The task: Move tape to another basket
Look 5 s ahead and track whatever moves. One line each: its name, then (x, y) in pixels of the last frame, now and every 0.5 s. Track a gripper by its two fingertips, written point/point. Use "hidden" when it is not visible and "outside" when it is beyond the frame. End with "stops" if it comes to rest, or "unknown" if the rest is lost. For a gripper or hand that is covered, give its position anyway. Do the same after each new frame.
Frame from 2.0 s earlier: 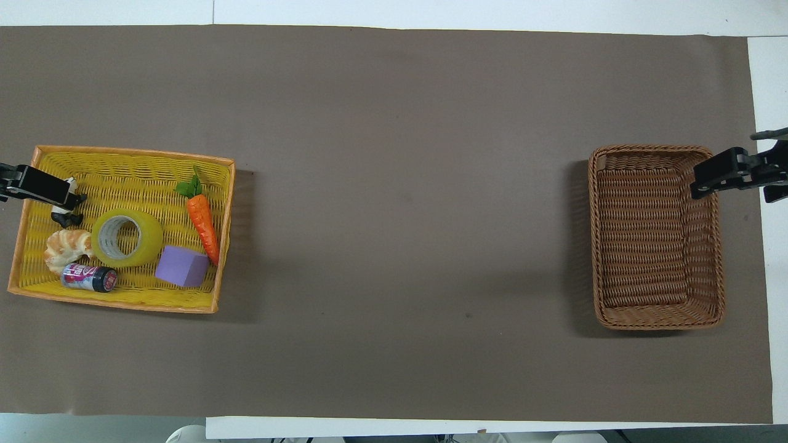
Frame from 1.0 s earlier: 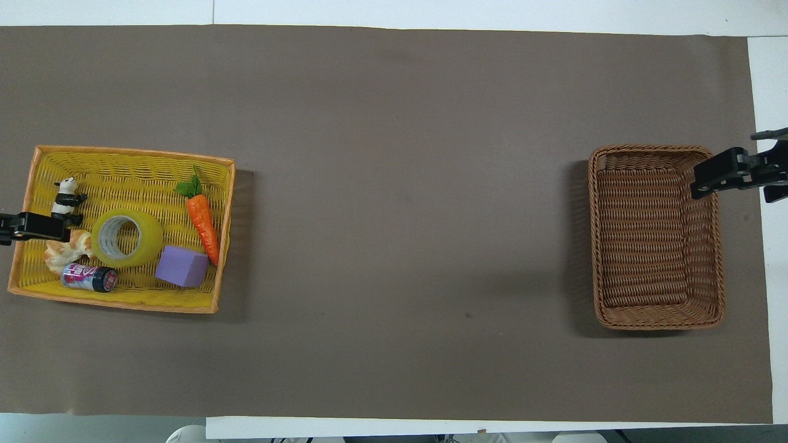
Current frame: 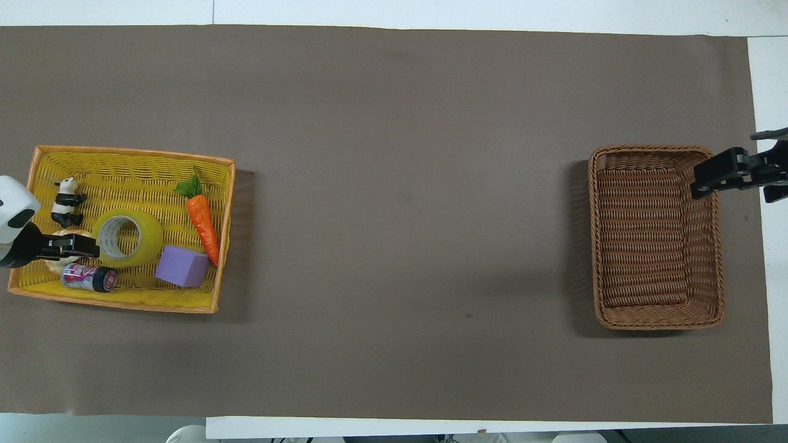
yellow tape roll: (127, 237) (127, 237) (127, 237) (127, 237) (127, 237) (128, 239) (130, 245) (132, 230) (189, 214) (298, 224) (344, 225)
robot's left gripper: (92, 250)/(53, 254) (94, 252)/(64, 254) (103, 243)/(78, 245) (106, 240)/(84, 241) (111, 245)/(89, 246) (118, 248)/(98, 249) (115, 247)/(104, 247) (97, 234)/(86, 235) (197, 220)/(186, 222) (312, 237)/(301, 241) (324, 233)/(312, 237)
robot's right gripper: (764, 196)/(697, 192) (764, 196)/(697, 192) (764, 196)/(697, 192) (764, 196)/(697, 192) (764, 196)/(697, 192) (764, 196)/(697, 192) (764, 196)/(697, 192) (764, 196)/(697, 192) (764, 196)/(697, 192) (764, 196)/(697, 192) (664, 195)/(618, 190)

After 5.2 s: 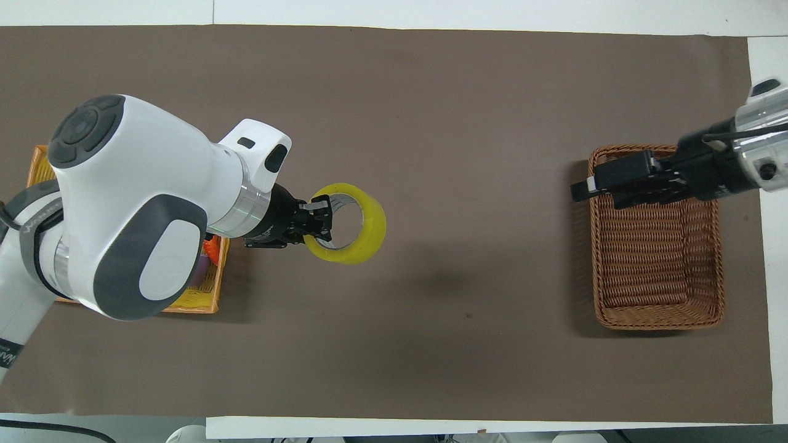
yellow tape roll: (343, 224) (340, 214) (335, 206) (320, 193) stops
robot's left gripper: (324, 231)/(312, 236) (316, 221)/(305, 226) (314, 215)/(303, 220) (299, 203)/(288, 209) (300, 203)/(288, 208) (300, 203)/(288, 208) (300, 201)/(288, 207) (300, 201)/(289, 207) (301, 202)/(290, 208) (301, 202)/(290, 208) (286, 184)/(240, 213)
robot's right gripper: (601, 202)/(567, 192) (450, 197)/(423, 182) (405, 214)/(375, 195) (388, 225)/(356, 208) (386, 227)/(354, 210) (386, 227)/(354, 210) (386, 219)/(354, 201) (375, 213)/(344, 194) (362, 210)/(341, 199) stops

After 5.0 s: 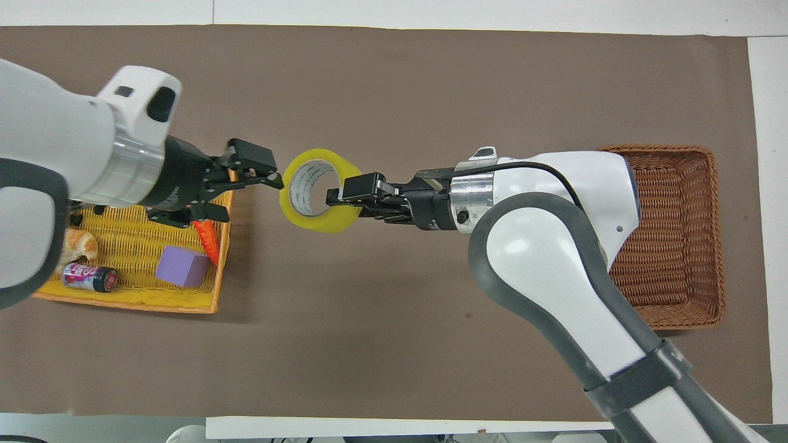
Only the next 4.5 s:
yellow tape roll: (321, 191) (396, 179) (579, 186) (652, 221) (647, 230) (651, 234) stops
robot's left gripper: (278, 181)/(230, 212) (102, 185)/(43, 206) (31, 194)/outside (40, 194)/outside (49, 194)/outside (53, 190)/outside (63, 195)/outside (64, 188)/outside (64, 188)/(0, 196) unknown
robot's right gripper: (362, 209)/(343, 198) (419, 191)/(405, 179) (616, 201)/(610, 192) (672, 235)/(669, 231) (662, 244)/(657, 242) (691, 237)/(676, 240) (742, 198)/(699, 209) outside/(736, 214) outside/(739, 207) unknown

